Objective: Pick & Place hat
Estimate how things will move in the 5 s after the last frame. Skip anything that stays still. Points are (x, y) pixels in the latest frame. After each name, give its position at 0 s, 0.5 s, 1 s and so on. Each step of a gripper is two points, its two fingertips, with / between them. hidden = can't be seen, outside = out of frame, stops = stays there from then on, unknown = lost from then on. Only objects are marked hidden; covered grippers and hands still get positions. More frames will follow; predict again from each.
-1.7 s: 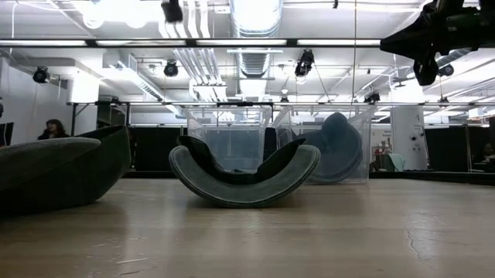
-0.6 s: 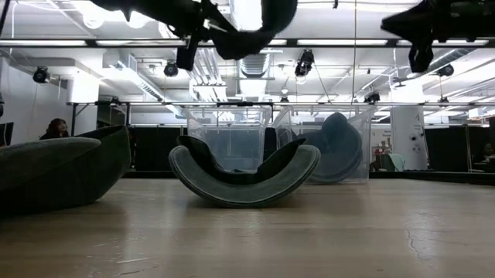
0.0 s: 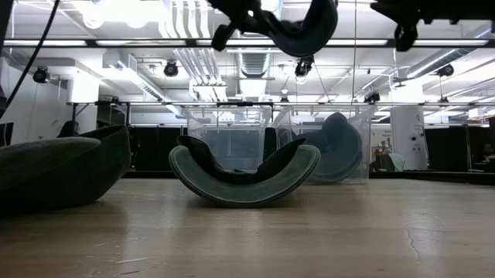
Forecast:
navy blue cap: (303, 27) (300, 38) (292, 48) (291, 46) (294, 44) (299, 43) (305, 54) (310, 72) (310, 91) (315, 104) (315, 108)
robot's left gripper: (271, 31)/(271, 31) (271, 37)/(272, 37) (262, 40)/(263, 39) (261, 37)/(261, 36) (262, 33)/(263, 33) (265, 34)/(268, 31) (251, 28)/(255, 26) (206, 35)/(209, 34) (189, 45)/(192, 43) (174, 47)/(176, 44) (165, 53)/(167, 51)
robot's right gripper: outside/(371, 5) (338, 12)/(337, 23) (316, 36)/(319, 42) (319, 34)/(322, 40) (312, 37)/(317, 42) (310, 45)/(310, 45) (322, 51)/(323, 51) (329, 75)/(329, 75) (328, 92)/(328, 92) (333, 102)/(334, 102) (334, 104)/(334, 104)

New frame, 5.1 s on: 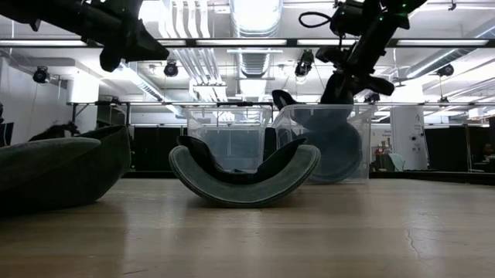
navy blue cap: (315, 108) (319, 125) (319, 126) (321, 123) (327, 109) (333, 94) (333, 91) (323, 89) (314, 87) (314, 98) (319, 119)
robot's right gripper: (333, 105)/(334, 106) (329, 109)/(336, 113) (336, 81)/(342, 86) (329, 95)/(332, 97) (327, 119)/(329, 120) (331, 78)/(332, 79) (339, 40)/(341, 42) (314, 37)/(315, 39) (307, 51)/(309, 53) (309, 60)/(311, 61) (323, 83)/(325, 84)

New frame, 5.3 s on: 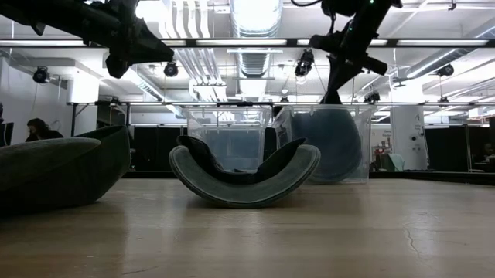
navy blue cap: (320, 127) (323, 140) stops
robot's left gripper: (170, 54)/(171, 51) (170, 54)/(171, 50) (170, 54)/(171, 50) (170, 54)/(171, 50) (170, 54)/(171, 50) (170, 54)/(171, 50) (176, 40)/(177, 36) (183, 59)/(184, 56) (181, 72)/(183, 67) (168, 90)/(172, 85) (171, 109)/(177, 105)
robot's right gripper: (329, 90)/(331, 91) (327, 104)/(333, 106) (328, 97)/(339, 101) (326, 97)/(333, 99) (327, 126)/(332, 127) (329, 82)/(333, 83) (364, 12)/(364, 13) outside (406, 7)/(406, 7) (403, 28)/(403, 28) (401, 30)/(401, 30)

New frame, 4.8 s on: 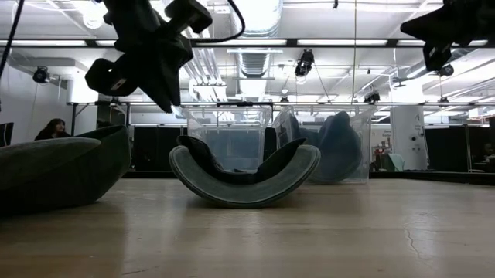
gray-green cap: (244, 174) (244, 174) (244, 174) (244, 174) (244, 174) (247, 174) (255, 160) (263, 135) (272, 58) (269, 17) (274, 4)
robot's left gripper: (166, 105)/(172, 101) (169, 115)/(175, 111) (169, 119)/(176, 115) (170, 131)/(177, 127) (173, 147)/(181, 143) (176, 166)/(184, 163) (183, 158)/(184, 158) (204, 99)/(204, 99) (228, 29)/(229, 29) outside outside

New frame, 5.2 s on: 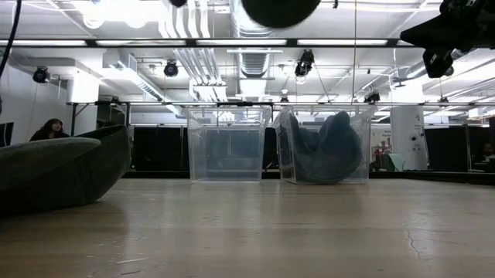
gray-green cap: (280, 0) hidden hidden hidden (256, 60) (244, 88) (236, 108) (234, 118) (233, 131) (232, 147) (232, 157)
robot's left gripper: outside outside outside outside (214, 53)/(214, 53) (200, 73)/(200, 73) (208, 96)/(208, 96) (203, 104)/(203, 104) (200, 105)/(203, 104) (201, 103)/(204, 102) (207, 17)/(209, 12)

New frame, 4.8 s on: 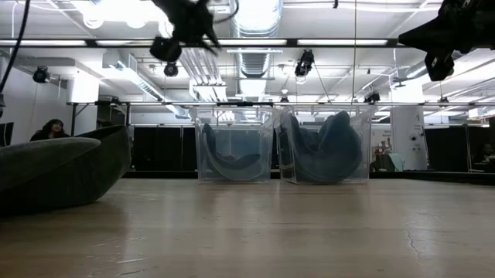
gray-green cap: (56, 170) (56, 170) (56, 170) (56, 170) (56, 170) (56, 170) (56, 170) (56, 170) (56, 170) (59, 170) (66, 170)
robot's left gripper: (213, 52)/(215, 48) (194, 12)/(197, 7) (111, 81)/(117, 78) (13, 92)/(21, 92) outside outside outside/(0, 99) outside outside outside outside

